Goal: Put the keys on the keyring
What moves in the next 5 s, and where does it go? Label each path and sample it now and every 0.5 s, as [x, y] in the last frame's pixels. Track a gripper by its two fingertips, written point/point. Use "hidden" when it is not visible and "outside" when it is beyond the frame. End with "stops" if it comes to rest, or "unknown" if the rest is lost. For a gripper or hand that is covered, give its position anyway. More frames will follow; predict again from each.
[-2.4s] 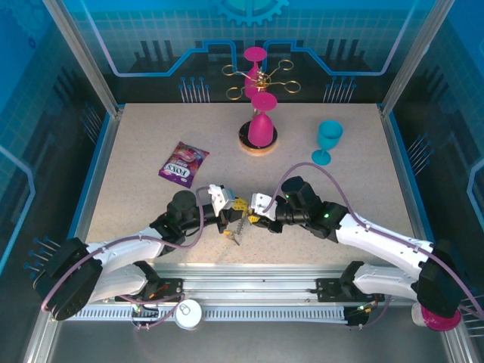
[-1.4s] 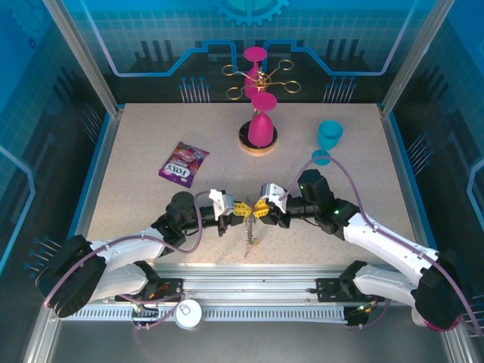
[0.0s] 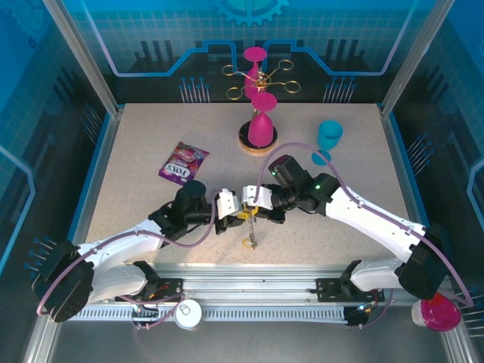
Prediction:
metal keyring plate with small rings: [252, 223] [251, 220] [251, 216] [250, 215] [250, 213] [252, 211] [254, 215] stops
key with yellow tag: [249, 244] [249, 242] [250, 240] [248, 240] [248, 238] [252, 230] [253, 235] [257, 240] [261, 245] [264, 248] [260, 244]
robot's left gripper: [249, 212]/[250, 215] [250, 211]/[250, 211] [250, 208]/[250, 208] [249, 206]/[249, 206] [249, 205]/[249, 205] [252, 204]/[252, 204] [254, 209]/[254, 209] stops
robot's right gripper: [254, 212]/[254, 211] [262, 212]/[263, 202] [257, 212]/[259, 202] [255, 211]/[256, 202] [254, 209]/[254, 209] [258, 209]/[258, 205] [259, 207]/[260, 202] [257, 211]/[258, 206] [258, 209]/[258, 209] [255, 211]/[255, 210] [262, 214]/[264, 202]

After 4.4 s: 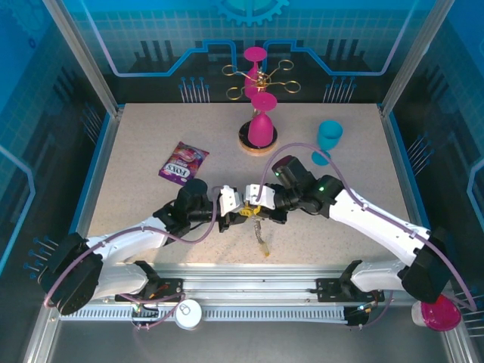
key with yellow tag: [265, 249] [261, 245] [257, 241] [243, 234] [244, 237] [256, 237] [259, 239] [262, 241] [256, 243] stops
robot's right gripper: [255, 211]/[255, 210] [263, 209]/[265, 199] [258, 217]/[260, 208] [260, 213]/[261, 212] [263, 214]/[266, 204] [268, 204]/[271, 196] [262, 211]/[264, 204] [260, 211]/[260, 207] [260, 210]/[260, 210] [259, 214]/[259, 209] [263, 216]/[264, 208]

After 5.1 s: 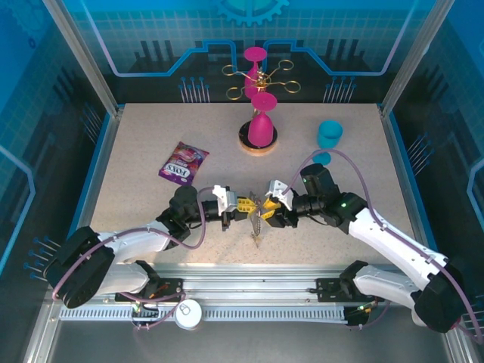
key with yellow tag: [256, 239] [251, 237] [249, 235] [251, 234] [253, 234] [255, 238] [255, 244] [252, 240] [245, 236] [246, 238] [255, 239]
robot's right gripper: [263, 217]/[264, 208] [258, 214]/[258, 214] [262, 209]/[264, 202] [259, 205]/[260, 200] [259, 205]/[259, 205] [257, 208]/[257, 208] [254, 211]/[253, 211] [261, 217]/[263, 205] [256, 215]/[258, 206] [255, 212]/[255, 211] [263, 209]/[265, 201]

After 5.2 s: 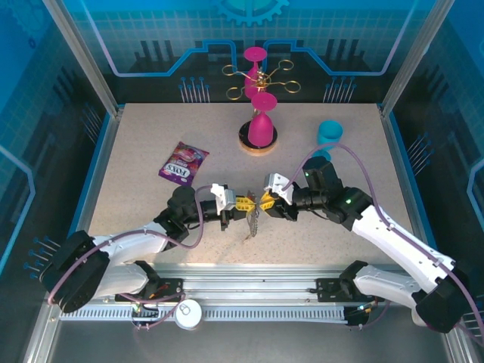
key with yellow tag: [250, 235] [247, 241] [247, 242] [248, 241] [249, 239] [251, 236] [252, 233] [249, 232] [250, 226] [254, 231] [258, 241]
robot's right gripper: [262, 206]/[263, 201] [259, 210]/[260, 204] [258, 206]/[258, 206] [258, 212]/[258, 211] [259, 214]/[259, 205] [259, 217]/[262, 205] [258, 212]/[259, 205] [261, 209]/[261, 208] [259, 215]/[260, 208] [260, 205]/[261, 200] [258, 203]/[258, 202]

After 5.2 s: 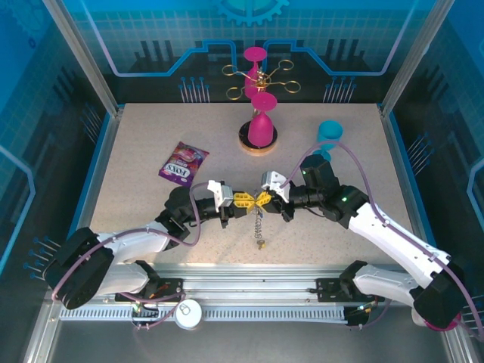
key with yellow tag: [260, 244] [260, 244] [261, 243] [260, 242] [254, 241] [248, 240] [249, 239] [247, 239] [237, 240] [249, 240] [266, 241]
key with blue tag: [259, 211] [257, 213] [255, 215] [254, 216] [254, 212] [255, 209] [255, 207] [254, 207] [253, 207] [257, 205] [261, 201]
robot's left gripper: [255, 201]/[255, 202] [251, 203]/[252, 209] [252, 209]/[253, 211] [252, 209]/[253, 209] [252, 204]/[252, 204] [252, 204]/[252, 204] [252, 203]/[252, 203] [253, 204]/[253, 204] [253, 204]/[253, 205] [252, 205]/[252, 205] [244, 191]/[252, 213]
robot's right gripper: [258, 203]/[258, 202] [260, 206]/[260, 206] [256, 209]/[256, 209] [261, 209]/[262, 199] [262, 218]/[264, 207] [260, 213]/[262, 205] [257, 208]/[259, 202] [257, 209]/[257, 209] [257, 211]/[257, 211] [264, 203]/[264, 203] [269, 202]/[269, 202]

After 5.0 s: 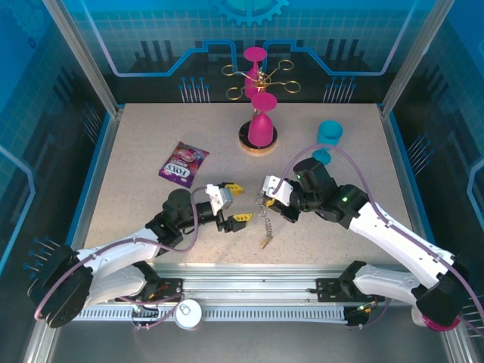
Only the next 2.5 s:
metal keyring plate with small rings: [264, 212] [232, 203] [227, 196] [249, 198] [253, 197] [253, 197]
key with yellow tag: [266, 241] [246, 220] [219, 209] [225, 209] stops
key with blue tag: [261, 201] [231, 194] [236, 200] hidden [281, 203] [281, 203]
robot's left gripper: [244, 191]/[252, 213] [178, 166]/[206, 171] [163, 172]/[192, 171] [160, 175]/[189, 175] [153, 176]/[180, 175] [155, 170]/[181, 169]
robot's right gripper: [269, 202]/[269, 202] [236, 189]/[236, 188] [248, 198]/[248, 198] [290, 209]/[292, 197] [315, 179]/[333, 174] [311, 174]/[330, 169]

